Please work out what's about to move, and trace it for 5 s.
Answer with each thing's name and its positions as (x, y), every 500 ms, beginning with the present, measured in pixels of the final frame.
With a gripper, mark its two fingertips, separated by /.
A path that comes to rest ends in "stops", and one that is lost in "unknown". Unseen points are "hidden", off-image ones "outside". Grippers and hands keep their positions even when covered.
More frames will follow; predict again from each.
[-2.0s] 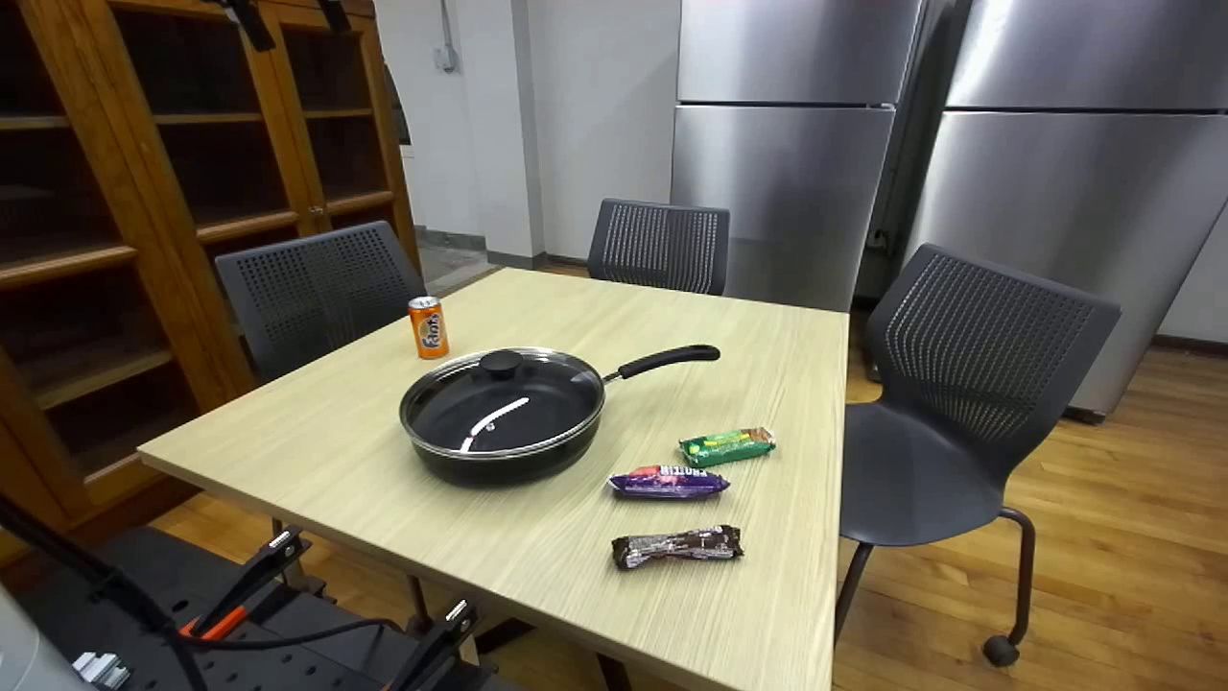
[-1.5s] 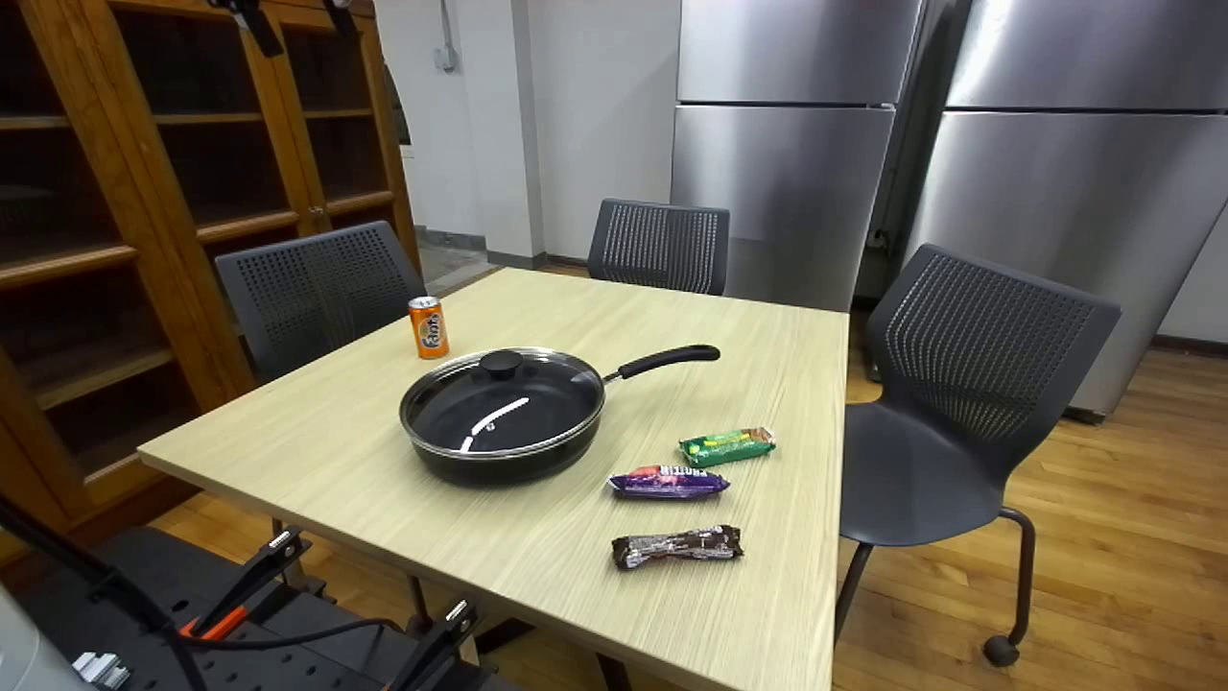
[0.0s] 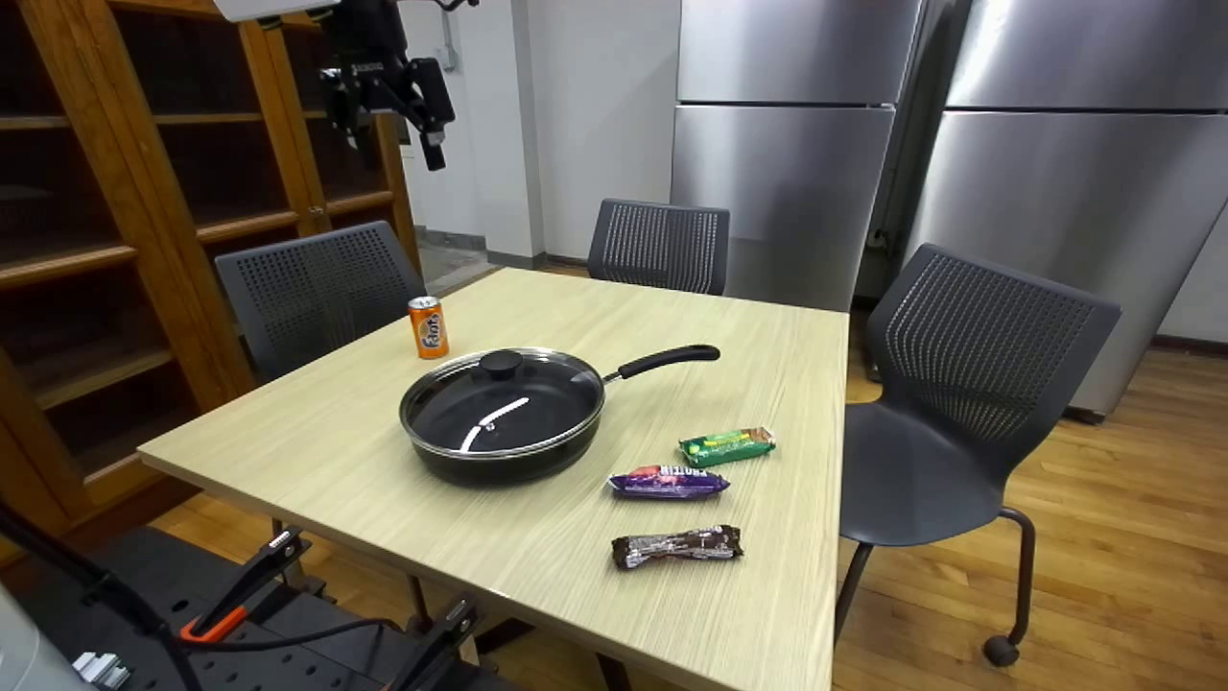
gripper: (440, 168)/(379, 171) (451, 218)/(396, 216) (457, 259)/(407, 253) (473, 294)/(427, 284) (483, 329)/(441, 312) (495, 352)/(456, 333) (507, 362)/(470, 343) (510, 372)/(472, 353) (512, 377)/(475, 358) (519, 376)/(487, 359) (514, 376)/(489, 364)

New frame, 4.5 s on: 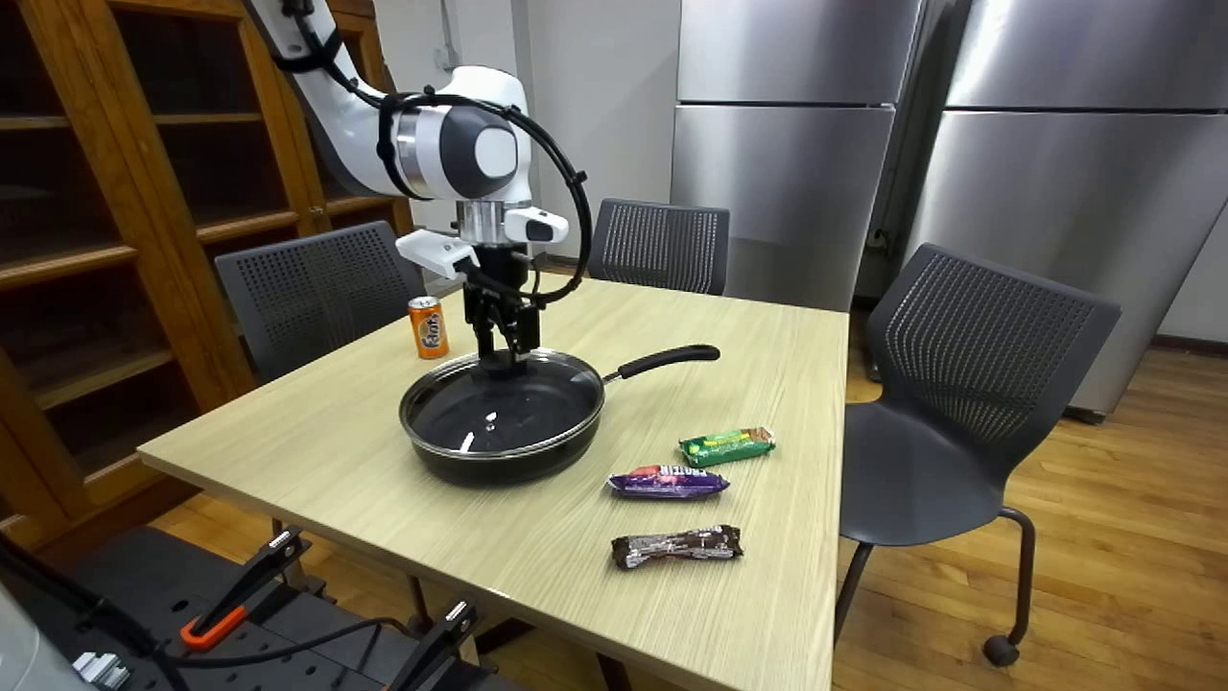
glass pan lid with black knob: (503, 401) (503, 401) (473, 389) (437, 374) (400, 359) (348, 357) (294, 357) (279, 364) (285, 380) (288, 389) (291, 397)
gripper: (520, 375)/(486, 358) (514, 376)/(490, 364) (505, 362)/(480, 349) (476, 335)/(450, 324) (418, 324)/(390, 316) (354, 323)/(324, 318) (313, 322)/(281, 318) (299, 331)/(268, 327) (304, 349)/(274, 346) (307, 359)/(278, 356) (310, 367)/(281, 364)

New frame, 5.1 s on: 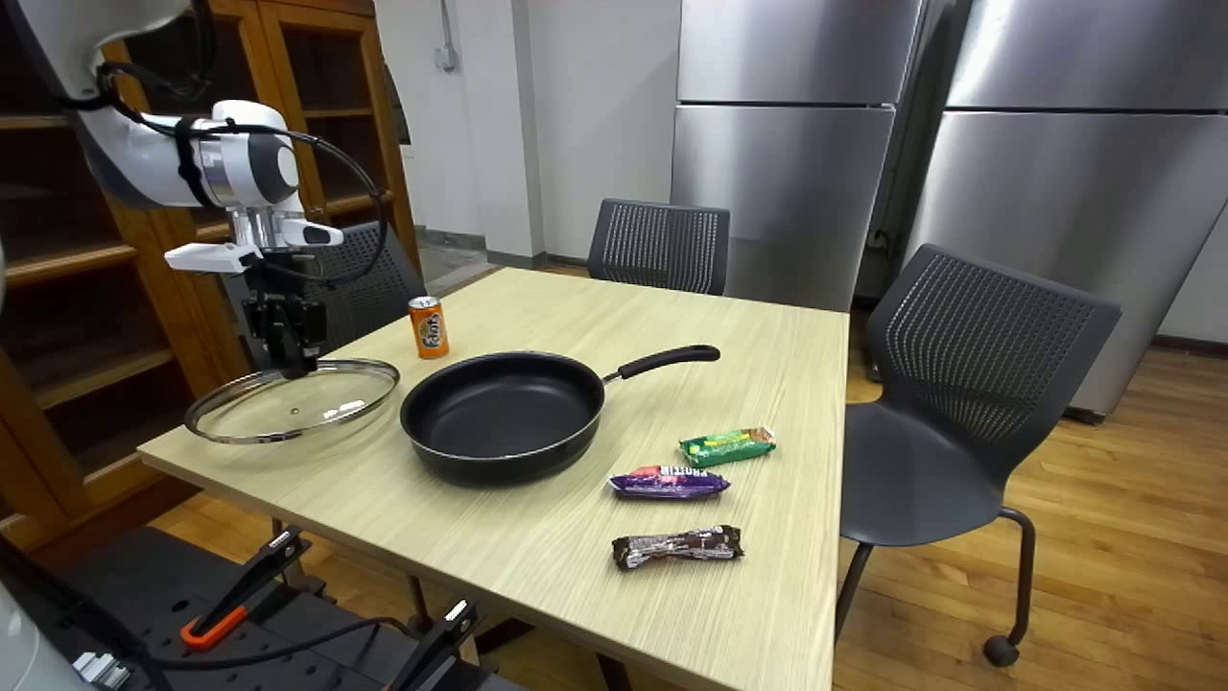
gripper: (311, 369)/(282, 366) (313, 376)/(285, 371) (320, 379)/(294, 372) (325, 363)/(285, 353) (323, 316)/(282, 306) (353, 278)/(312, 265) (394, 266)/(355, 248) (447, 276)/(412, 250) (514, 287)/(485, 256) (566, 303)/(540, 268) (585, 319)/(563, 282)

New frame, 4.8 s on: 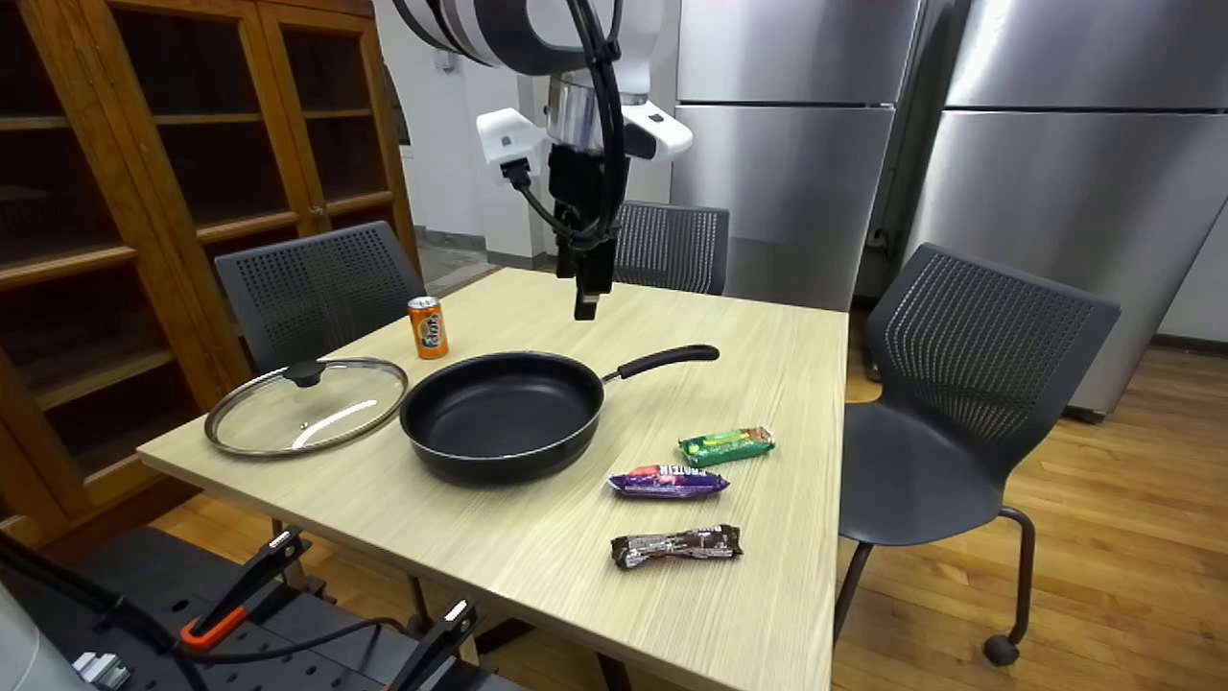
gripper: (587, 318)/(564, 280) (585, 319)/(562, 282) (585, 320)/(562, 282) (592, 324)/(572, 286) (616, 343)/(601, 303) (647, 377)/(638, 331) (688, 402)/(683, 353) (713, 422)/(704, 375) (726, 443)/(714, 399) (730, 451)/(717, 409) (733, 461)/(719, 420)

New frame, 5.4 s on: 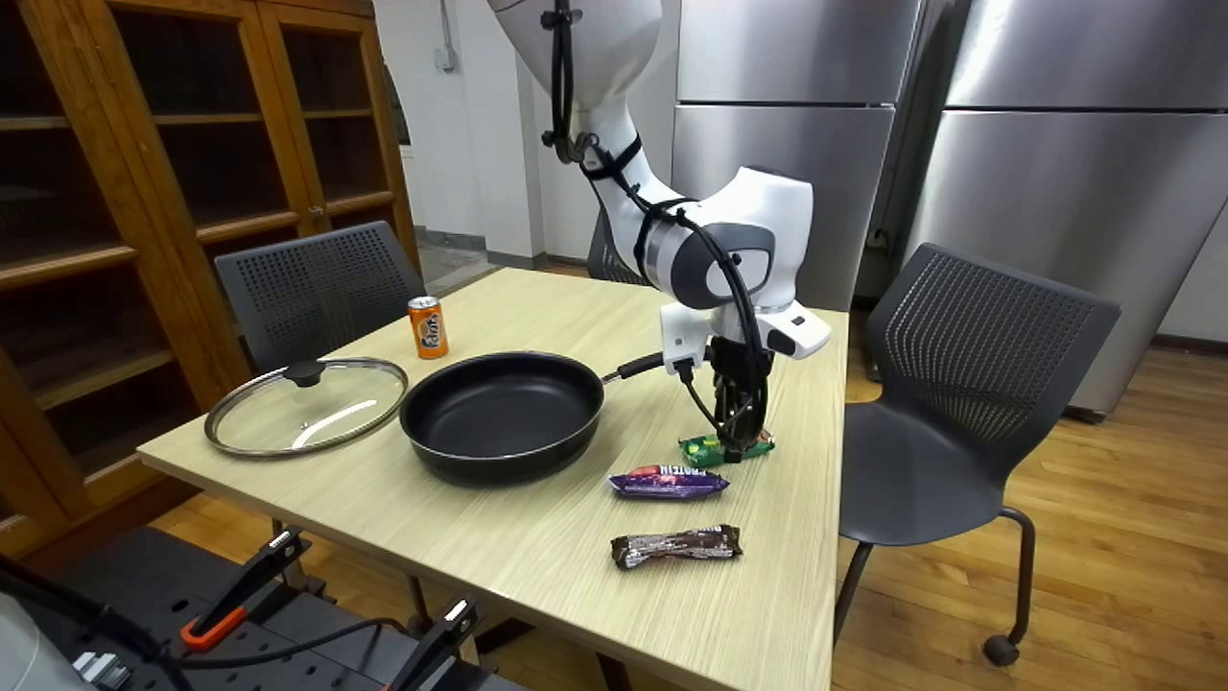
green snack bar: (727, 447) (728, 446) (729, 444) (725, 428) (712, 394) (677, 363) (625, 353) (586, 354) (553, 358) (520, 363) (503, 371)
gripper: (734, 464)/(720, 426) (731, 457)/(725, 441) (733, 458)/(728, 442) (727, 441)/(722, 425) (714, 407)/(710, 390) (683, 374)/(678, 358) (630, 363)/(623, 347) (580, 362)/(572, 347) (547, 370)/(538, 356) (525, 369)/(515, 356) (509, 377)/(500, 364)

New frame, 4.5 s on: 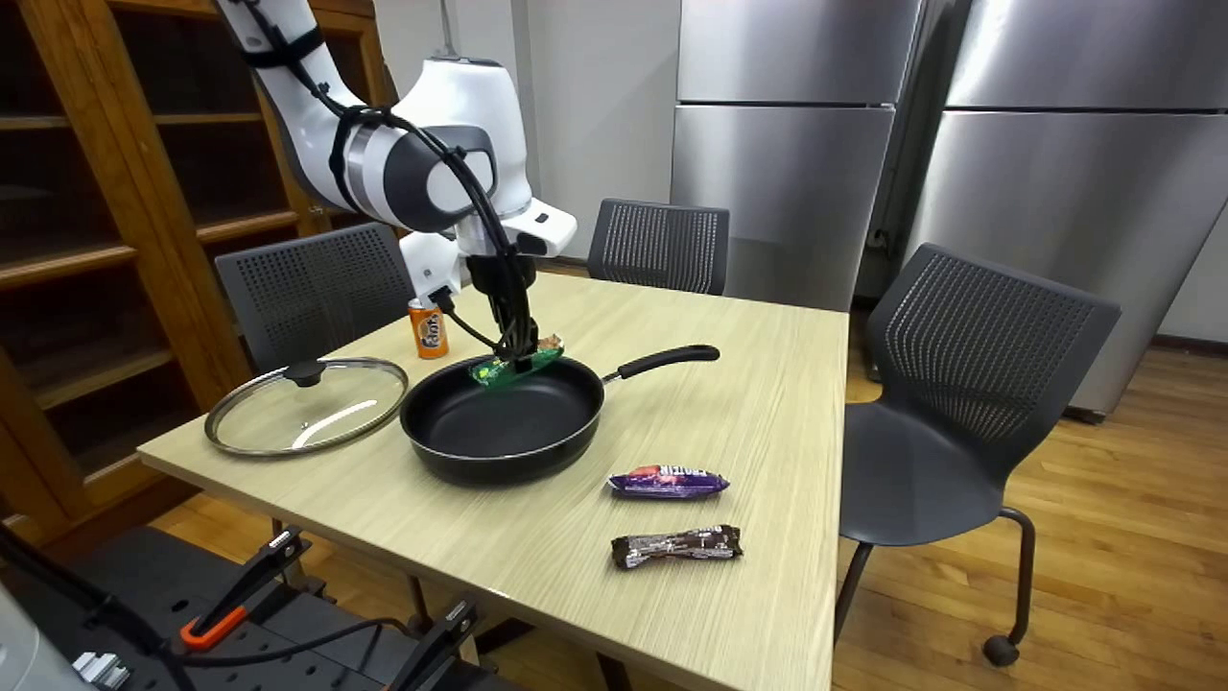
green snack bar: (518, 363) (502, 372) (499, 378) (497, 385) (507, 414) stops
gripper: (524, 369)/(515, 356) (508, 378)/(499, 365) (504, 389)/(495, 376) (504, 394)/(496, 382) (505, 399)/(489, 374) (503, 382)/(483, 352) (488, 365)/(467, 336) (472, 347)/(450, 320) (476, 333)/(454, 310) stops

